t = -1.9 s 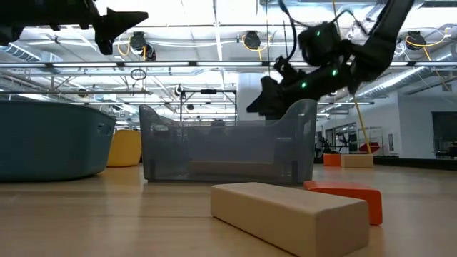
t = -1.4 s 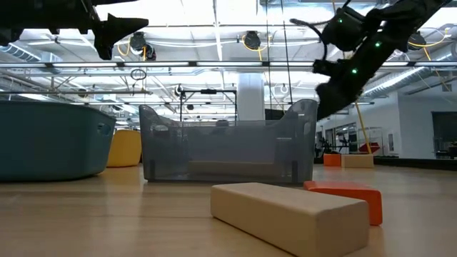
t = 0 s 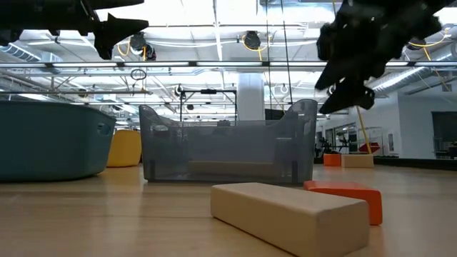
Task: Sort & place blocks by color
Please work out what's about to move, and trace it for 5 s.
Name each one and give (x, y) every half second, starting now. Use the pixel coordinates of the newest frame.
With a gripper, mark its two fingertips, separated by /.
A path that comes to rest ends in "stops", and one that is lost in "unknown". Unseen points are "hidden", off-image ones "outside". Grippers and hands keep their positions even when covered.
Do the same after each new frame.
red arch block: hidden hidden hidden hidden hidden hidden hidden (302, 15) (274, 11) (259, 6) (241, 1)
robot's left gripper: (148, 22)/outside (148, 22)/outside (149, 28)/(144, 6) (148, 37)/(144, 13) (148, 39)/(144, 12) (148, 39)/(143, 14) (146, 24)/outside (166, 9)/outside outside outside outside
robot's right gripper: (316, 80)/(322, 103) outside outside outside outside outside outside (279, 27)/(279, 36) (266, 17)/(266, 24) (249, 8)/(251, 17) outside/(233, 8)

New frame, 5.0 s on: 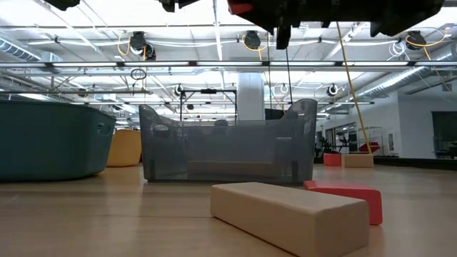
red arch block: (241, 1) (234, 1) (232, 6) (230, 11) (225, 19) (204, 33) (133, 63) (63, 94) hidden hidden hidden
robot's left gripper: outside outside outside outside outside (215, 16)/(221, 11) (154, 42)/(157, 31) (89, 95)/(89, 86) (86, 111)/(88, 102) (114, 79)/(115, 70) (144, 39)/(143, 27)
robot's right gripper: outside/(233, 8) (227, 3)/(229, 11) (226, 11)/(229, 19) (226, 13)/(229, 22) (234, 19)/(237, 32) (277, 38)/(281, 57) (291, 67)/(296, 83) (301, 81)/(306, 96) (338, 126)/(348, 127) (350, 140)/(361, 138) (357, 149)/(365, 147)

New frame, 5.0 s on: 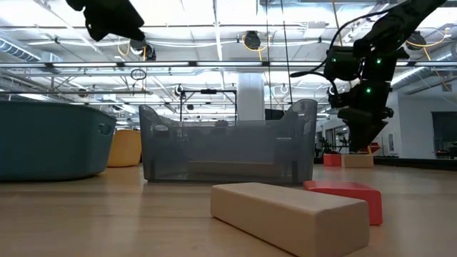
tan rectangular block: (357, 161) (348, 156) (338, 152) (329, 147) (301, 102) (278, 58) (264, 36) (259, 30) (260, 31) (260, 32) (262, 44)
robot's left gripper: (144, 39)/(143, 27) (146, 37)/(144, 25) (146, 38)/(144, 26) (153, 28)/(153, 14) (171, 27)/(175, 8) (207, 42)/(219, 17) (230, 28)/(241, 0) (229, 30)/(240, 3) (233, 29)/(241, 9) (233, 28)/(241, 9) (236, 35)/(244, 14)
robot's right gripper: (357, 149)/(365, 147) (355, 161)/(361, 158) (354, 165)/(358, 163) (328, 149)/(333, 149) (286, 97)/(288, 102) (276, 60)/(277, 61) (260, 43)/(261, 43) (256, 36)/(257, 36) (256, 36)/(257, 36) (256, 35)/(257, 36) (261, 51)/(262, 49)

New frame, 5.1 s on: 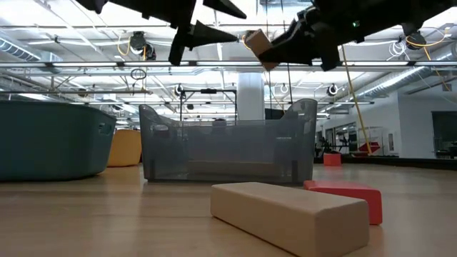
tan rectangular block: (263, 50) (263, 67) (260, 76) (255, 81) (250, 83) (246, 81) (249, 78) (254, 68) (229, 97) (204, 140) (199, 150)
robot's left gripper: (236, 37)/(244, 17) (232, 55)/(241, 37) (225, 76)/(241, 51) (235, 88)/(250, 67) (238, 86)/(252, 63) (240, 82)/(248, 71) (240, 84)/(248, 73) (248, 71)/(254, 54) (219, 103)/(226, 85) (217, 112)/(229, 85) (238, 57)/(242, 26)
robot's right gripper: (262, 55)/(263, 53) (264, 68)/(265, 66) (258, 94)/(259, 90) (257, 95)/(259, 91) (249, 83)/(251, 80) (246, 83)/(249, 79) (259, 70)/(263, 70) (294, 65)/(301, 71) (327, 111)/(341, 111) (332, 136)/(348, 135) (327, 139)/(344, 142)

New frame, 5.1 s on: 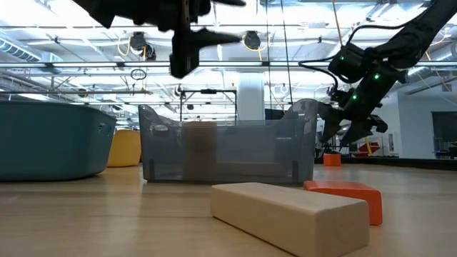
small red block: (332, 160) (332, 160) (330, 160) (307, 126) (288, 69) (281, 11) (260, 0) (253, 0) hidden (245, 0) (245, 0)
robot's left gripper: (239, 41)/(241, 9) (233, 10)/outside (231, 17)/outside (224, 33)/(225, 3) (227, 29)/(228, 23) outside outside outside outside outside outside
robot's right gripper: (326, 142)/(343, 145) (330, 161)/(346, 162) (329, 158)/(336, 159) (311, 135)/(317, 137) (276, 55)/(278, 65) outside/(278, 4) outside/(259, 4) outside/(252, 2) outside outside outside

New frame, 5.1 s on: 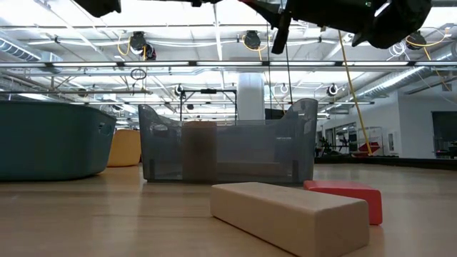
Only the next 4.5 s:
small red block: (245, 0) hidden hidden (160, 0) (113, 68) hidden hidden hidden hidden hidden
robot's left gripper: outside outside outside outside (124, 69)/(132, 57) (100, 103)/(106, 98) (153, 68)/(153, 68) (107, 59)/(108, 43) outside outside
robot's right gripper: outside outside outside/(261, 9) outside/(267, 31) outside/(268, 34) stops

